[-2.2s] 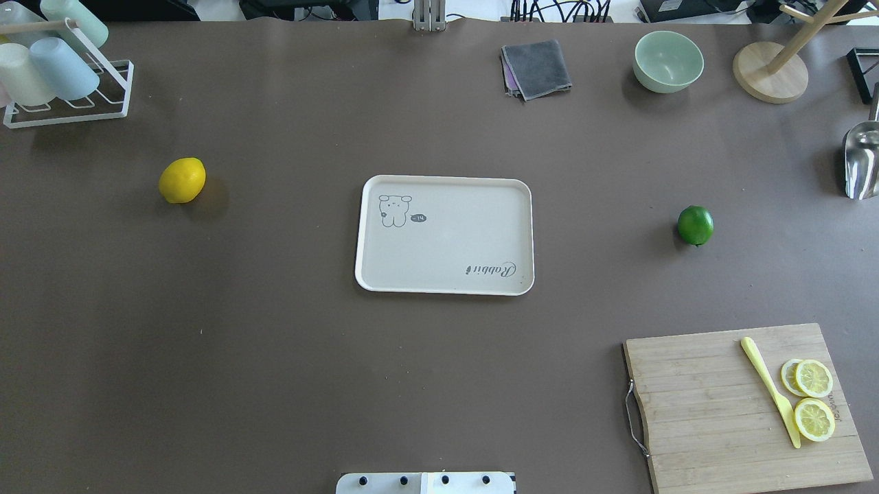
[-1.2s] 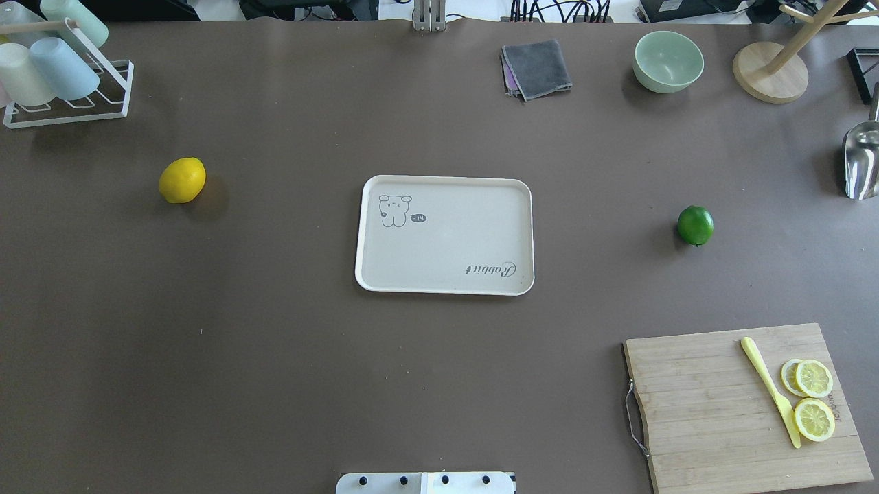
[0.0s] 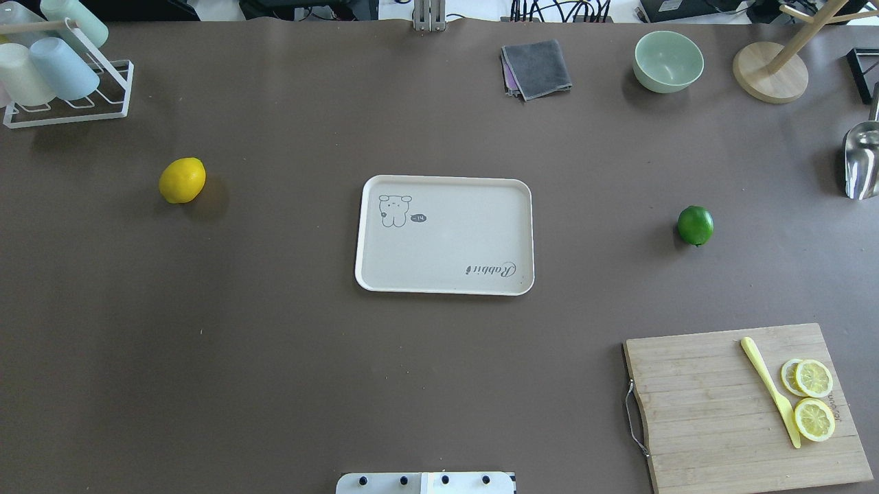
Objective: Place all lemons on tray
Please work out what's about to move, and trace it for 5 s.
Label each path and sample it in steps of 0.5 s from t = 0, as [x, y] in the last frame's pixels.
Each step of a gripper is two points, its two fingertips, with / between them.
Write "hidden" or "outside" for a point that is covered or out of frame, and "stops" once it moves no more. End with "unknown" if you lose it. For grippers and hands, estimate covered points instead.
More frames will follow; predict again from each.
green lime: [695, 225] [695, 225] [695, 225] [695, 225] [695, 225] [695, 225] [695, 225] [695, 225] [683, 211] [667, 191] [649, 175]
robot's left gripper: outside outside outside outside outside outside outside outside outside outside [48, 118]/[89, 125]
robot's right gripper: outside outside [841, 136]/outside [770, 150]/[819, 140] [710, 184]/[755, 176] [690, 211]/[735, 202] [679, 224]/[723, 215] [674, 235]/[716, 225] [671, 231]/[697, 224] [658, 201]/[685, 197] [626, 181]/[654, 180]

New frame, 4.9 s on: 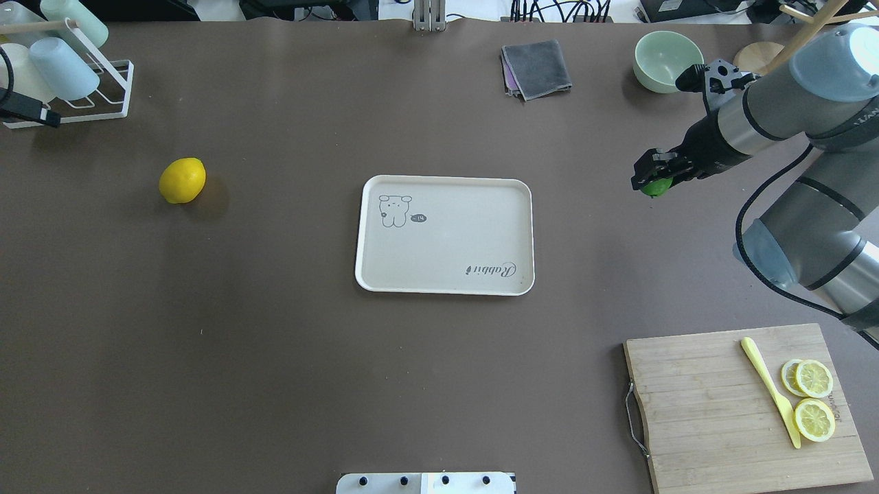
yellow lemon: [181, 180] [181, 180] [182, 180] [183, 180] [180, 180] [178, 177] [180, 155] [250, 149] [342, 184] [392, 215] [405, 225]
green lime: [655, 177] [633, 171] [610, 172] [589, 177] [570, 187] [557, 193] [553, 194] [532, 198] [507, 204] [494, 209] [488, 215]
robot's left gripper: [18, 117]/[62, 122] [124, 125]/[164, 140] [165, 148]/[204, 168] [161, 157]/[201, 174] [160, 165]/[200, 181] [166, 170]/[203, 185] [167, 148]/[197, 158] [232, 130]/[266, 132] [350, 188]/[385, 187] [385, 214]/[420, 213] [385, 219]/[425, 218]
robot's right gripper: [634, 185]/[661, 183] [611, 178]/[640, 177] [584, 178]/[613, 179] [567, 184]/[596, 184] [543, 196]/[572, 195] [535, 201]/[564, 200] [533, 201]/[562, 200] [514, 205]/[544, 204] [485, 207]/[514, 206] [475, 213]/[504, 212] [468, 228]/[502, 228]

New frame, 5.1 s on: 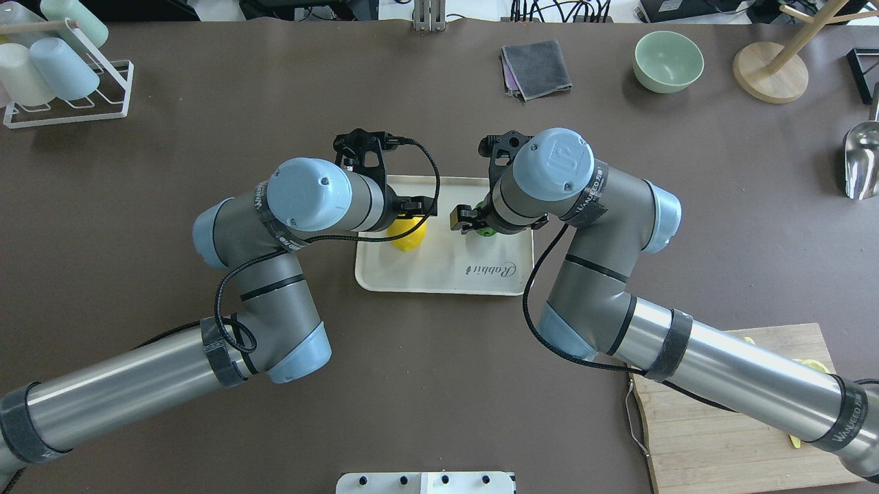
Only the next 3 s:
robot's left gripper: [381, 213]/[428, 212] [339, 146]/[391, 149] [230, 93]/[281, 104] [103, 110]/[153, 125] outside outside outside
robot's right gripper: [465, 229]/[506, 228] [481, 191]/[530, 192] [589, 157]/[638, 146] [678, 143]/[728, 128] [839, 150]/outside outside outside

